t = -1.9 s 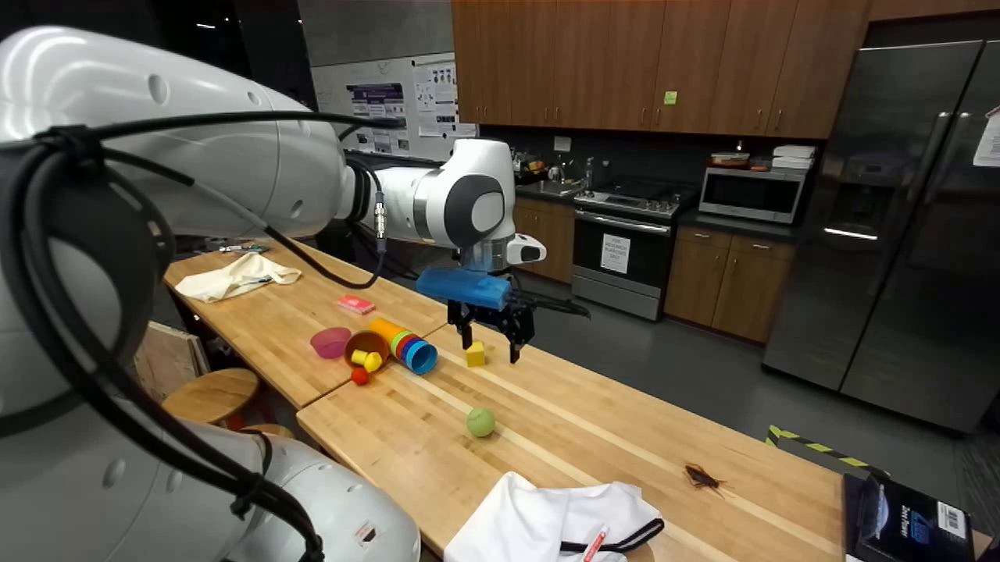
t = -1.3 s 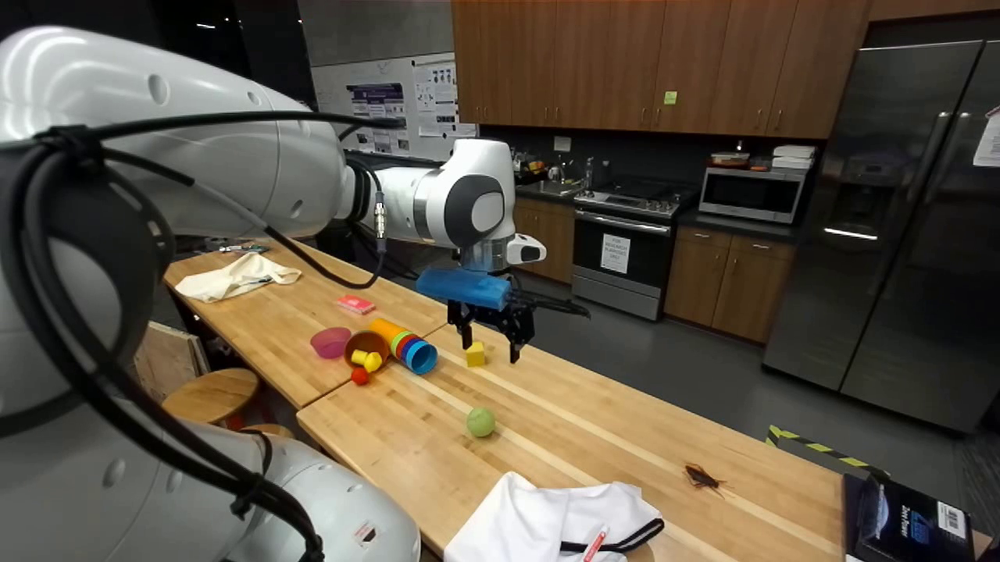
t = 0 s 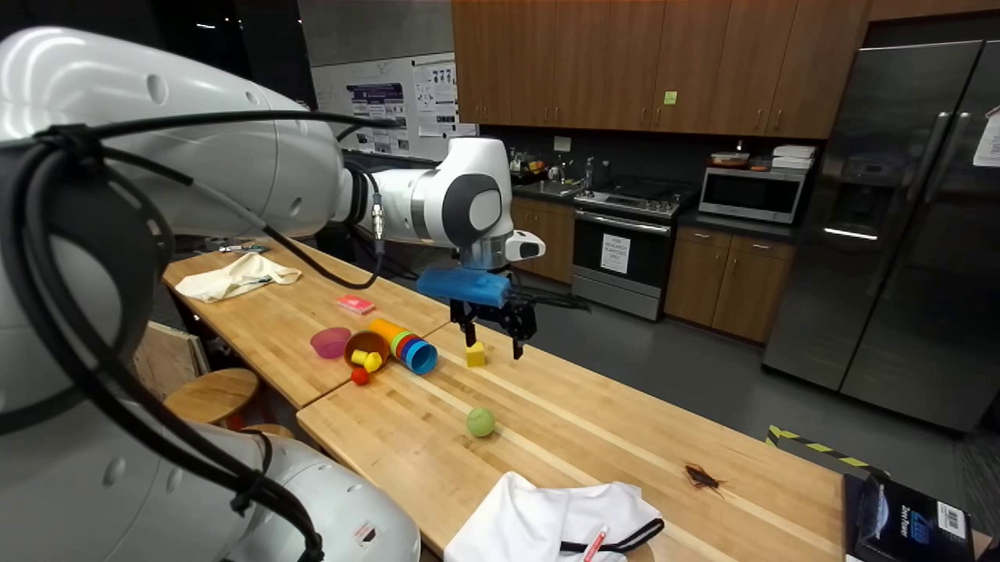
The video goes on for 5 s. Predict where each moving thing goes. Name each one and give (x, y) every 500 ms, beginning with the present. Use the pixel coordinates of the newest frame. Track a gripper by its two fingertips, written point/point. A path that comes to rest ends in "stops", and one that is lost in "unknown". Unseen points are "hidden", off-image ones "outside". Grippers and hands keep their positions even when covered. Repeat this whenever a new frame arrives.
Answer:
gripper: (517, 358)/(474, 347) (516, 358)/(473, 347) (516, 360)/(473, 350) (516, 360)/(473, 350) (516, 360)/(473, 350) (516, 360)/(473, 350) (516, 362)/(472, 352) (512, 375)/(472, 363) (502, 387)/(464, 376) stops

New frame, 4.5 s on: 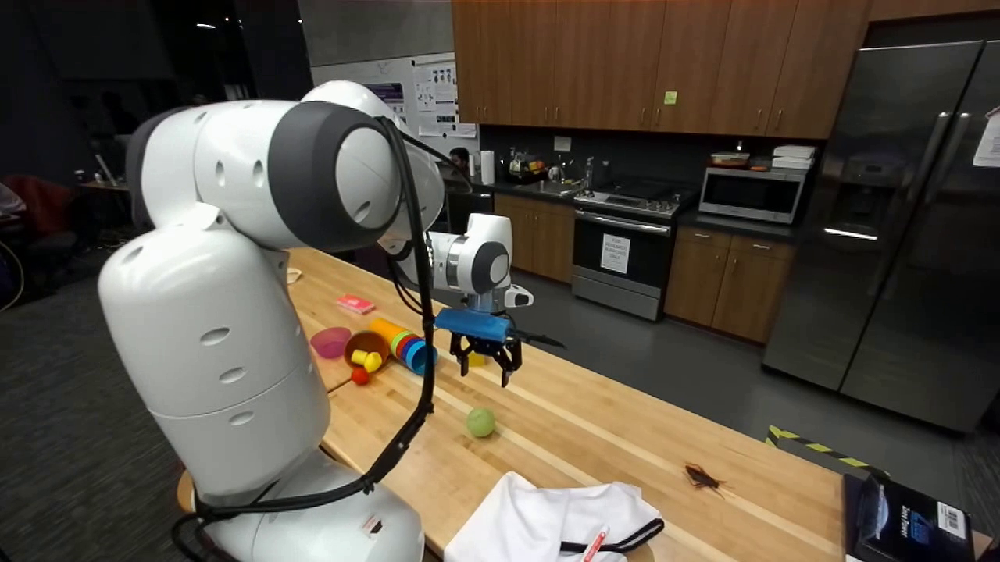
gripper: (503, 386)/(466, 377) (499, 390)/(463, 380) (491, 406)/(457, 395) (489, 419)/(455, 407) (488, 426)/(455, 414) (500, 423)/(467, 414) (502, 425)/(471, 413) (498, 430)/(468, 416) (492, 433)/(465, 421) (489, 435)/(468, 426) (491, 425)/(468, 417)

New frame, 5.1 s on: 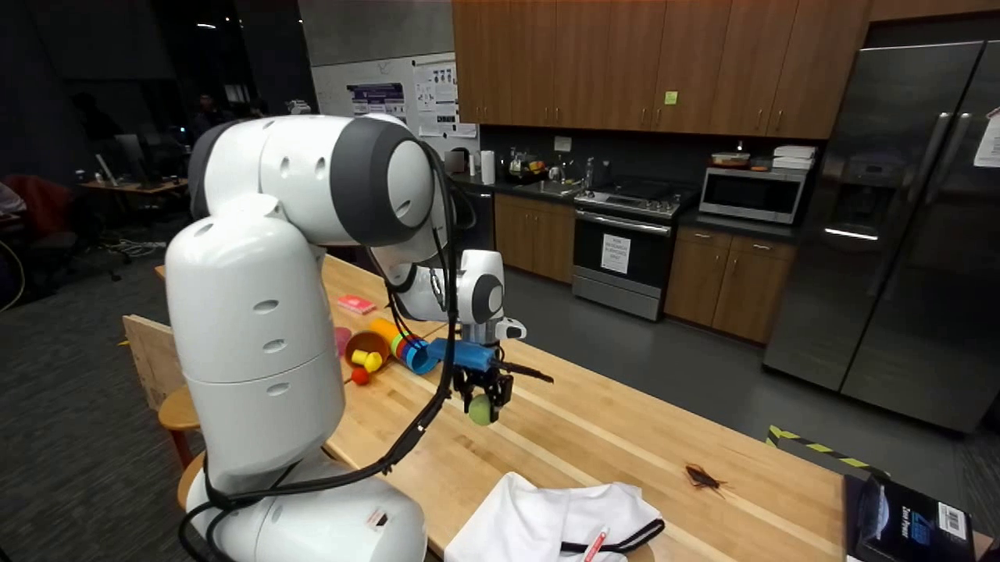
green tennis ball: (481, 409) (502, 408) (521, 437) (540, 467) (555, 490) (564, 509) (561, 534) (575, 529) (586, 527) stops
gripper: (493, 421)/(470, 413) (513, 417)/(488, 407) (535, 454)/(509, 436) (553, 488)/(525, 467) (571, 505)/(542, 482) (574, 528)/(546, 505) (574, 555)/(542, 527) (581, 556)/(544, 524) (624, 537)/(578, 512) (614, 530)/(571, 503) (632, 527)/(589, 498)

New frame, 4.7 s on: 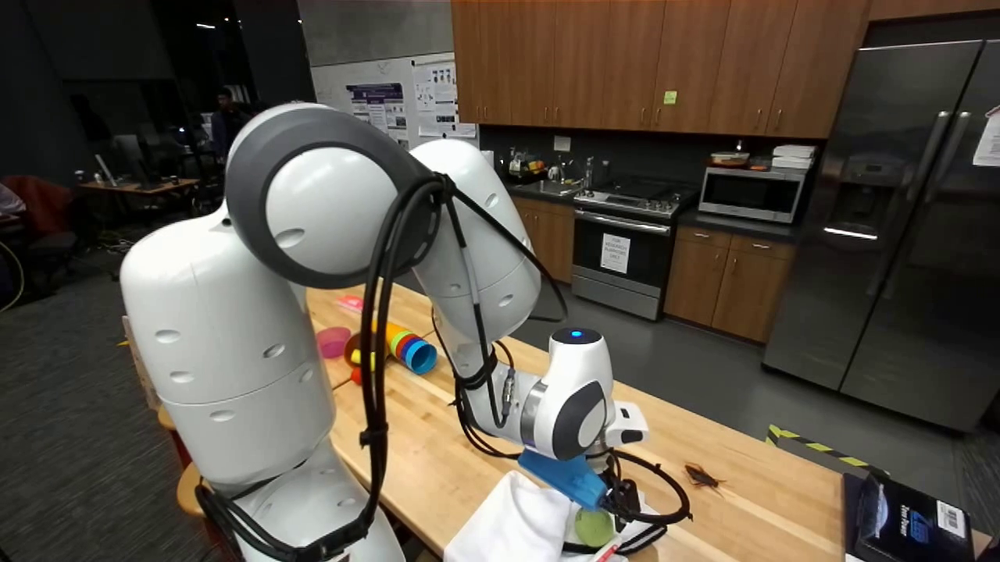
green tennis ball: (594, 526) (594, 528) (594, 528) (592, 521) (584, 504) (561, 489) (519, 475) (486, 454) (461, 434) (437, 414) (419, 399)
gripper: (620, 528)/(577, 500) (631, 530)/(587, 501) (617, 539)/(580, 512) (613, 529)/(583, 509) (605, 510)/(574, 494) (581, 495)/(551, 482) (537, 480)/(507, 471) (503, 456)/(473, 453) (460, 425)/(433, 425) (439, 406)/(413, 406) (433, 399)/(407, 403)

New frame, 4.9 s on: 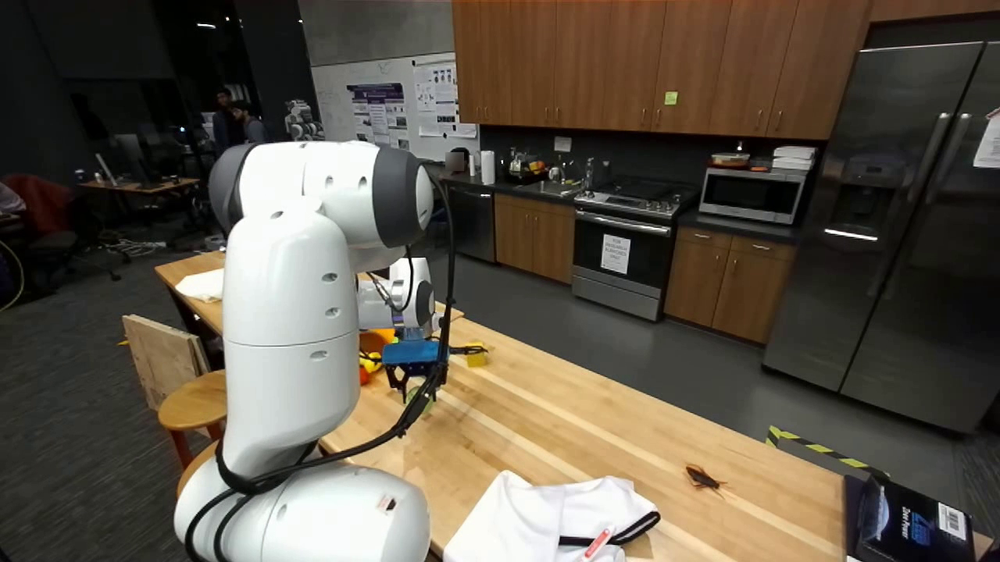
gripper: (433, 400)/(408, 402) (431, 398)/(406, 403) (436, 394)/(412, 396) (441, 403)/(415, 404) (444, 403)/(413, 404) (449, 393)/(415, 397) (437, 376)/(404, 385) (398, 381)/(363, 389) (385, 393)/(367, 396) (393, 394)/(393, 394) (403, 396)/(402, 396)

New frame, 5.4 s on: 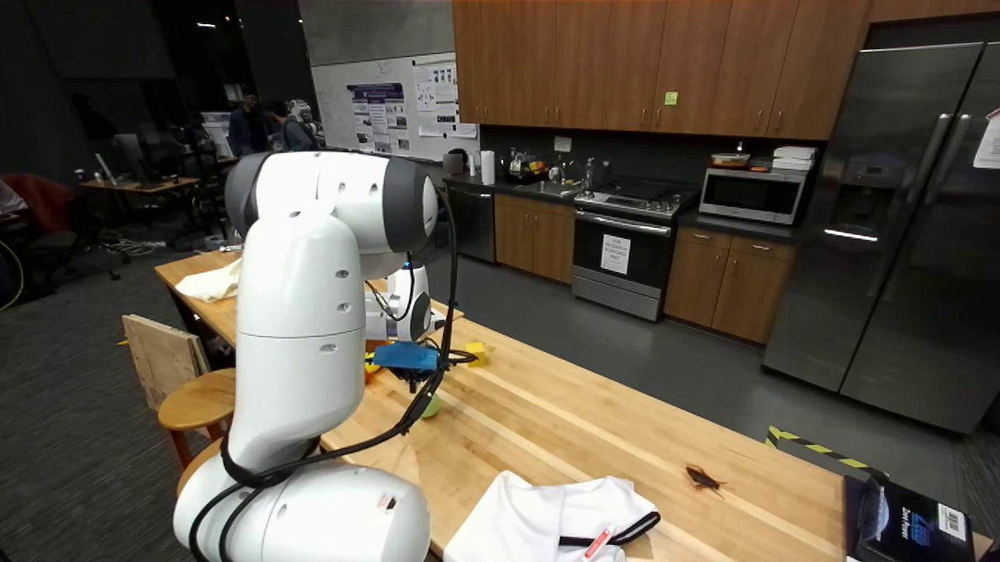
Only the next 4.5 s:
gripper: (414, 391)/(414, 391) (430, 395)/(430, 395) (442, 390)/(441, 390) (405, 380)/(405, 380) (376, 386)/(376, 386) (372, 392)/(372, 392) (378, 396)/(377, 396) (383, 395)/(382, 395) (384, 395)/(384, 395) (433, 400)/(433, 400)

